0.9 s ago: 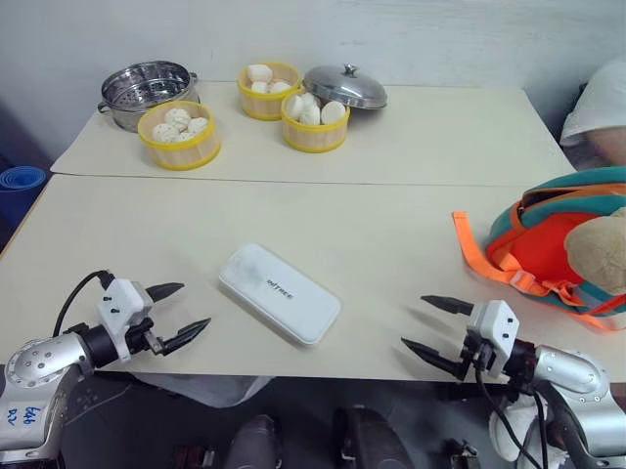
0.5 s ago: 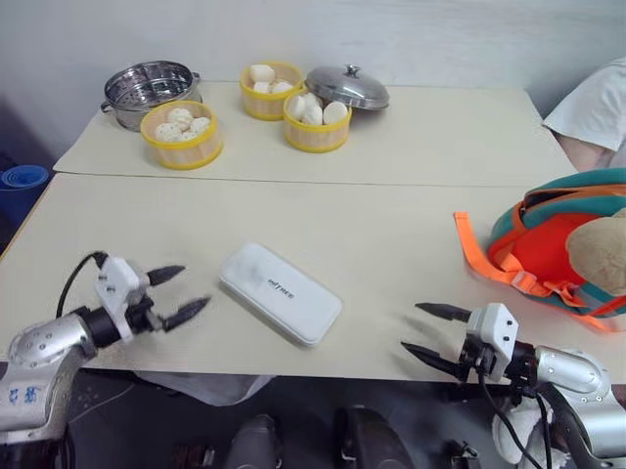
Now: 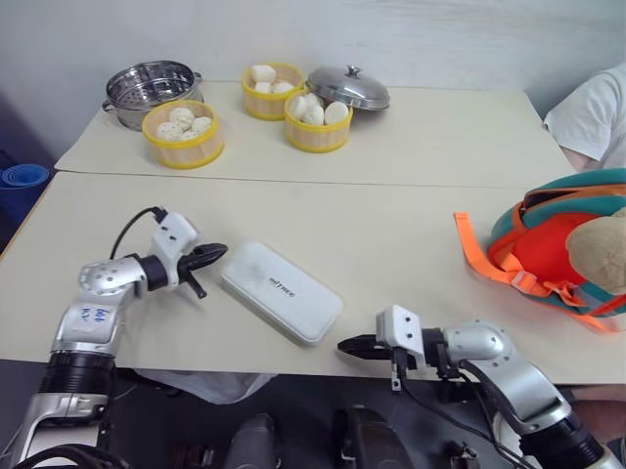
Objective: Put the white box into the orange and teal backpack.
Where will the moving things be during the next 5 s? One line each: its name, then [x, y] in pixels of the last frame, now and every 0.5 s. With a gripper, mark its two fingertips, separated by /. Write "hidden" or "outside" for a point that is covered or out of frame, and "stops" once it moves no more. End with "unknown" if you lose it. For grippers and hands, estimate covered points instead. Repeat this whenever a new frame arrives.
white box: [281, 294] [301, 301] [321, 306] [319, 305] [316, 304] [315, 302] [317, 296] [328, 312] [322, 305] [276, 278] [241, 259]
orange and teal backpack: [577, 242] [577, 242] [577, 242] [577, 242] [577, 242] [577, 242] [577, 242] [577, 242] [571, 225] [511, 221] [450, 255]
beige plush keychain: [606, 252] [606, 252] [606, 252] [606, 252] [606, 252] [606, 252] [606, 252] [606, 252] [571, 202] [433, 181] [416, 264]
left gripper: [227, 246]/[228, 249] [243, 270]/[243, 274] [262, 286]/[262, 292] [276, 288]/[273, 293] [291, 289]/[285, 295] [302, 293]/[294, 297] [299, 301]/[294, 298] [305, 321]/[302, 311] [299, 314]/[296, 304] [261, 287]/[255, 278] [227, 270]/[223, 260]
right gripper: [337, 344]/[337, 348] [362, 321]/[362, 325] [385, 303]/[385, 307] [382, 303]/[382, 307] [378, 304]/[378, 308] [394, 308]/[391, 315] [476, 333]/[458, 358] outside [544, 239]/[532, 247] [423, 242]/[412, 250] [435, 308]/[428, 320]

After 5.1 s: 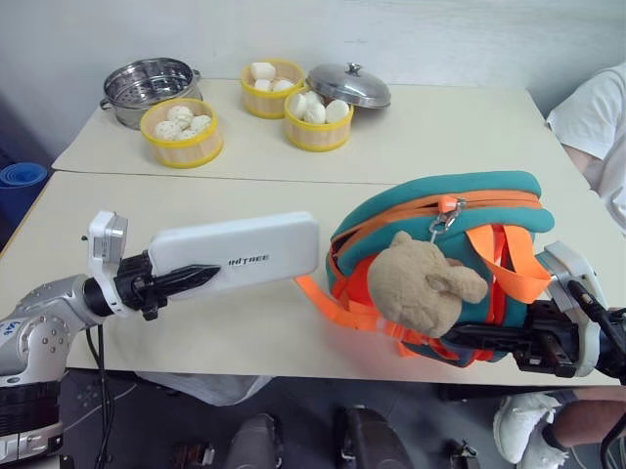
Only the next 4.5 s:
white box: [235, 256] [286, 218] hidden hidden hidden hidden hidden hidden hidden hidden
orange and teal backpack: [438, 264] [444, 271] [445, 265] [444, 258] [444, 250] [438, 252] [440, 247] [438, 247] [435, 250] [433, 251]
beige plush keychain: [420, 285] [422, 299] [421, 298] [415, 289] [408, 279] [397, 283] [392, 265] [343, 246] [307, 260] [298, 272]
left gripper: [221, 268]/[217, 257] [258, 238]/[253, 228] [282, 229]/[278, 238] [292, 215]/[289, 248] [302, 201]/[299, 258] [379, 244]/[372, 318] [370, 246]/[364, 283] [323, 237]/[323, 261] [289, 251]/[291, 278] [248, 258]/[258, 292]
right gripper: [446, 324]/[439, 337] [440, 326]/[433, 339] [436, 317]/[429, 329] [433, 306]/[426, 316] [430, 295]/[423, 304] [425, 297]/[418, 307] [417, 286]/[409, 295] [417, 284]/[406, 295] [421, 284]/[407, 299] [453, 288]/[420, 313]

